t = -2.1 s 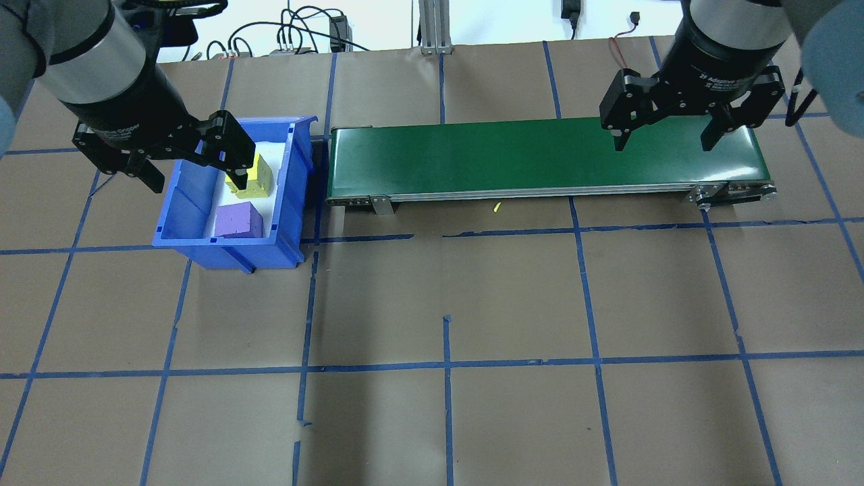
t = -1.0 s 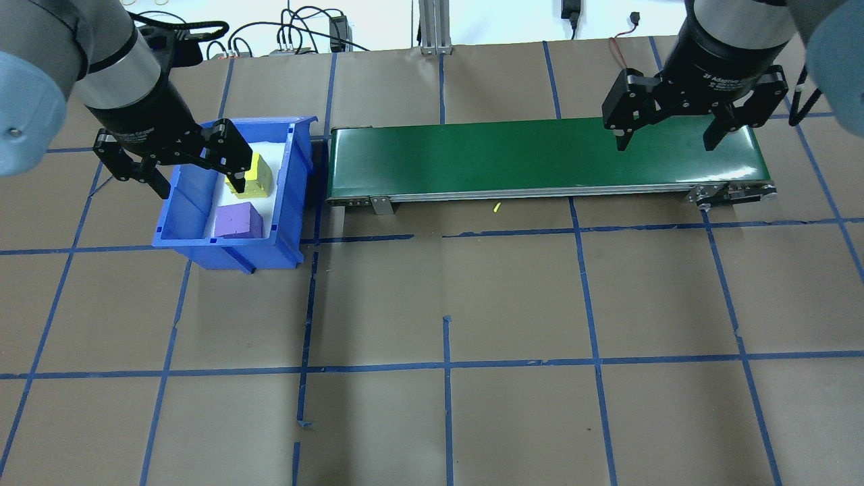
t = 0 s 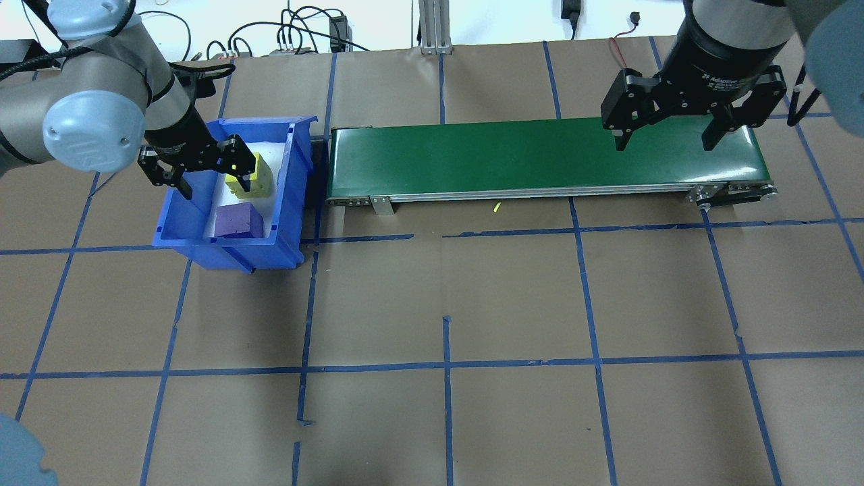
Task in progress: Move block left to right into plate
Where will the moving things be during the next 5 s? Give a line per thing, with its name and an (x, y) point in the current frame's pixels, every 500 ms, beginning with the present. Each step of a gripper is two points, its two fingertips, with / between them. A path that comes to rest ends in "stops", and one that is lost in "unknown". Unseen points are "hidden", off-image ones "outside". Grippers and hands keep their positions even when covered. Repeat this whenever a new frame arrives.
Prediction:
purple block: (239, 223) (239, 223) (239, 223) (241, 223) (233, 206) (238, 160) (308, 142) (343, 144) (355, 149) (365, 157) (382, 155)
robot's left gripper: (191, 194)/(246, 187) (206, 207)/(256, 201) (212, 217)/(261, 211) (234, 229)/(254, 227) (227, 210)/(245, 208) (229, 161)/(248, 159) (302, 142)/(321, 140) (338, 144)/(359, 143) (334, 148)/(377, 146) (332, 150)/(379, 147) (305, 131)/(358, 128)

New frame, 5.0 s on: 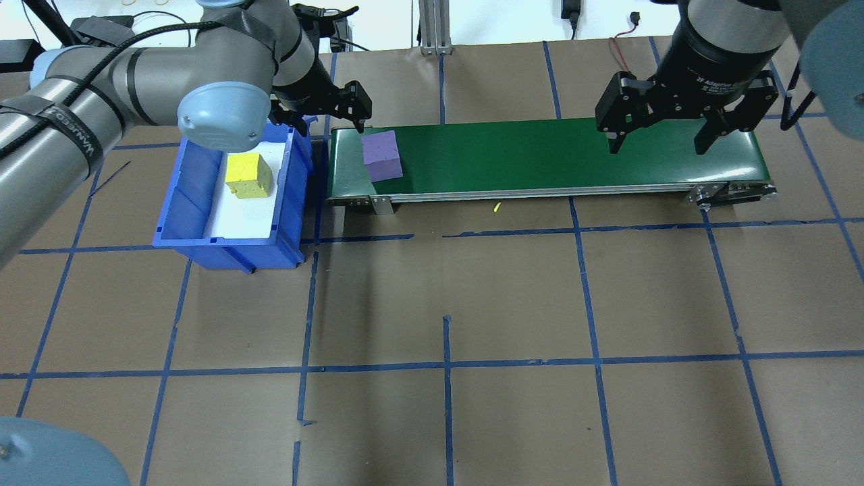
purple block: (382, 155) (400, 155) (418, 154) (436, 153) (454, 152) (474, 151) (491, 151) (510, 150) (529, 150) (547, 148) (564, 147)
yellow block: (248, 175) (248, 175) (248, 175) (248, 175) (247, 173) (235, 147) (280, 135) (330, 144) (356, 158) (364, 156) (381, 153)
robot's left gripper: (305, 131)/(357, 128) (242, 129)/(295, 124) (210, 148)/(259, 140) (230, 169)/(263, 163) (243, 177)/(258, 175) (231, 150)/(248, 149) (277, 130)/(295, 129) (328, 146)/(349, 144) (340, 160)/(376, 158) (336, 152)/(384, 151) (297, 144)/(354, 142)
robot's right gripper: (615, 146)/(695, 147) (614, 147)/(694, 148) (614, 148)/(694, 148) (614, 148)/(695, 149) (615, 148)/(695, 149) (615, 156)/(695, 156) (603, 186)/(677, 186) (590, 186)/(656, 186) (587, 175)/(648, 177) (638, 143)/(695, 145) (691, 123)/(738, 128)

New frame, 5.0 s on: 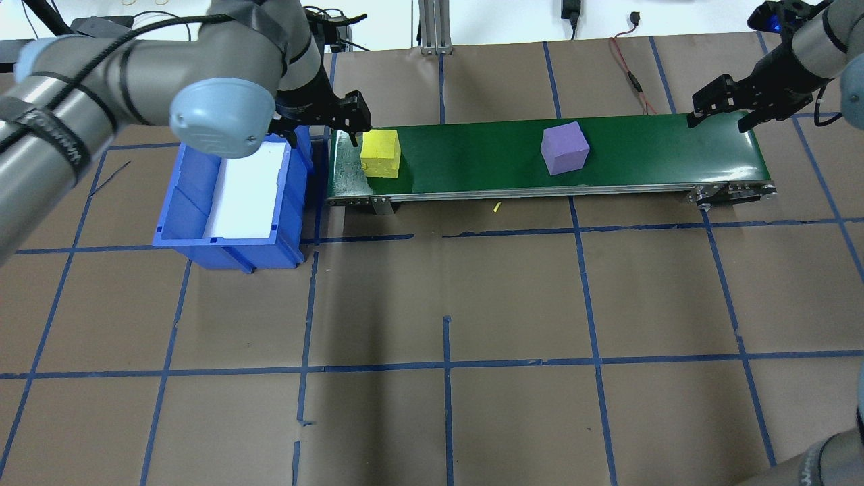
purple block: (564, 147) (583, 147) (602, 146) (620, 146) (639, 144) (658, 144) (675, 145) (686, 146) (702, 145) (774, 153) hidden
yellow block: (381, 153) (398, 152) (417, 151) (434, 151) (453, 150) (470, 149) (489, 149) (508, 148) (525, 147) (544, 146) (562, 145)
robot's left gripper: (296, 144)/(353, 142) (200, 169)/(272, 162) (161, 195)/(242, 189) (159, 195)/(240, 188) (158, 192)/(239, 184) (164, 184)/(243, 175) (175, 177)/(251, 169) (170, 181)/(244, 175) stops
robot's right gripper: (690, 123)/(738, 128) (674, 124)/(712, 132) (672, 126)/(708, 132) (670, 129)/(706, 135) (670, 129)/(706, 135) (668, 132)/(703, 139) (665, 136)/(700, 142) (664, 142)/(695, 146) (680, 151)/(692, 152) (760, 152)/(772, 152) outside

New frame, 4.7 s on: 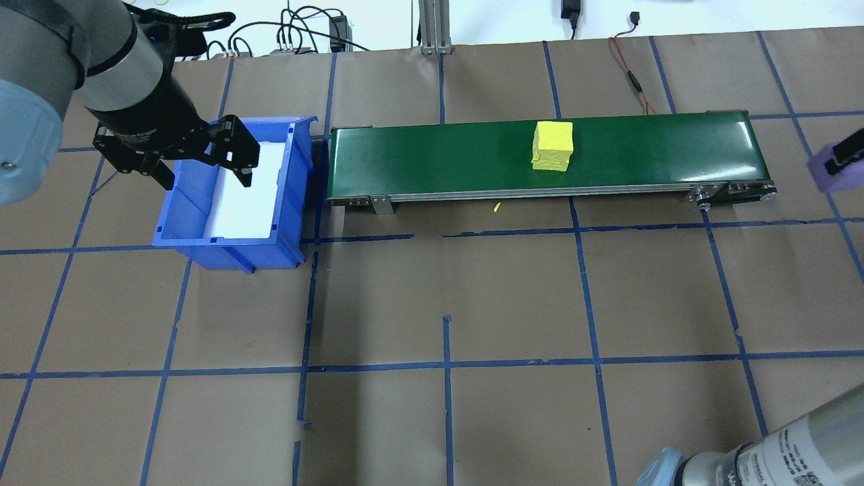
yellow block: (552, 146) (570, 144) (588, 144) (607, 143) (626, 142) (644, 141) (663, 140) (681, 140) (695, 141) (712, 146) (790, 190)
robot's right gripper: (830, 171)/(843, 171) outside outside outside outside (750, 138)/(796, 151) (680, 113)/(719, 134) (672, 115)/(710, 136) (669, 139)/(695, 151) (692, 146)/(712, 153) (773, 189)/(798, 193)

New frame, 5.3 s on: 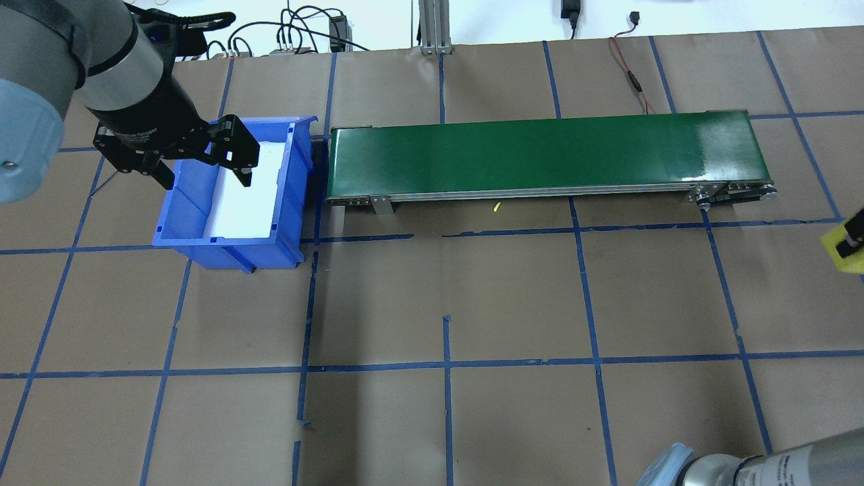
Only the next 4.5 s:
robot's right gripper: (846, 258)/outside outside outside outside outside outside outside (697, 132)/(777, 143) (620, 130)/(698, 143) (610, 106)/(685, 117)

